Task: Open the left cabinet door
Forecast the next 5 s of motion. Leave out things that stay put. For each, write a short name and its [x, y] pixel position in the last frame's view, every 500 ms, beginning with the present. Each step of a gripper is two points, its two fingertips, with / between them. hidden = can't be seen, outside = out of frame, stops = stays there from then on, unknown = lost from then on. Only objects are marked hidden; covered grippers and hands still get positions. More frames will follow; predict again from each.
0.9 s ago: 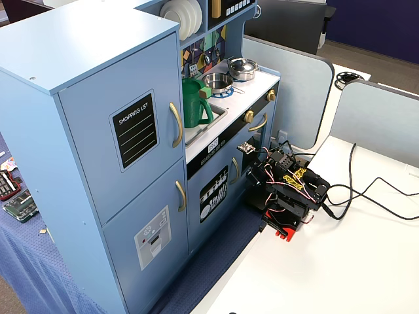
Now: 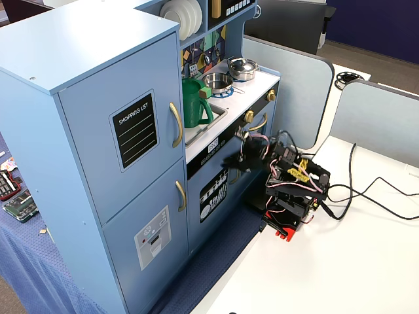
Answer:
blue cabinet door with shopping list: [130, 128] [130, 128] [130, 128] [131, 128] [133, 129] [143, 135] [146, 136] [146, 136] [153, 147] [155, 153] [155, 155]
gripper: [225, 162]/[224, 162] [201, 129]/[200, 134] [189, 125]/[186, 133] [181, 126]/[180, 136] [171, 133]/[171, 143] [200, 144]/[205, 154] [211, 128]/[214, 136] [203, 111]/[203, 118] [201, 141]/[205, 149] [195, 147]/[197, 152] [238, 168]/[237, 168]

